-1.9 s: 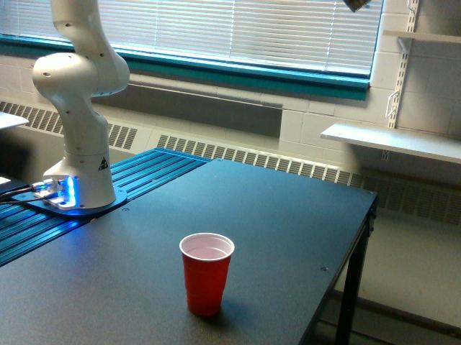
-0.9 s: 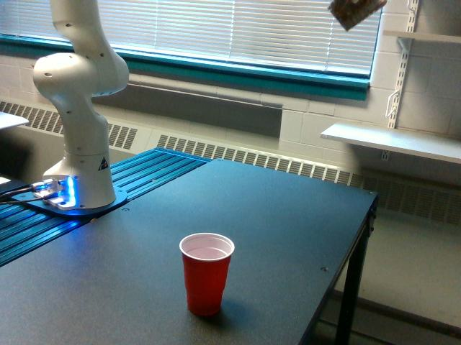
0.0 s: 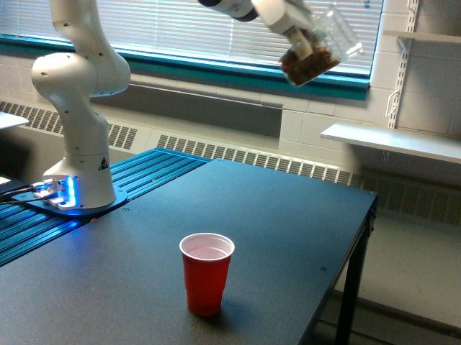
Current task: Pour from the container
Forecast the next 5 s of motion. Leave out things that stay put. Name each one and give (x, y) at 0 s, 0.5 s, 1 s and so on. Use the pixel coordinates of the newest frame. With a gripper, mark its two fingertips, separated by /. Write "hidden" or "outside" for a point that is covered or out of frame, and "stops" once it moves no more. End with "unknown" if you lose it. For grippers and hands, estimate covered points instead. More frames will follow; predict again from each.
clear plastic container: (321, 47) (287, 60) (252, 88) (225, 111) (205, 140) (194, 160) (182, 179) (174, 194) (175, 199) (177, 202) (180, 204)
brown almonds: (308, 66) (274, 80) (240, 108) (211, 129) (192, 153) (182, 170) (172, 186) (165, 200) (166, 203) (168, 206) (172, 208)
gripper: (313, 60)/(315, 61) (279, 76)/(281, 76) (243, 105)/(246, 105) (216, 125)/(219, 126) (198, 152)/(202, 152) (181, 168)/(185, 168) (171, 187)/(175, 187) (164, 197)/(168, 197) (163, 203)/(166, 203) (171, 202)/(174, 202) (175, 206)/(178, 206)

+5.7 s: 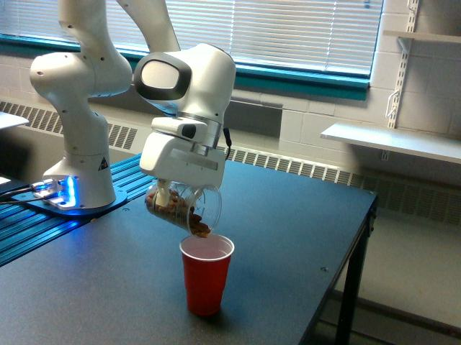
brown almonds: (176, 212) (176, 214) (177, 218) (178, 223) (180, 224) (181, 226) (184, 228) (188, 233) (191, 241) (194, 249) (198, 260)

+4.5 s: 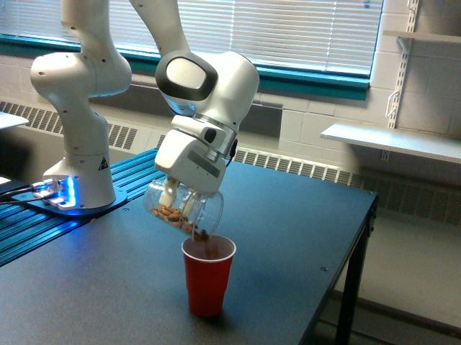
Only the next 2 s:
brown almonds: (194, 249) (198, 260) (205, 280) (207, 289) (207, 289)

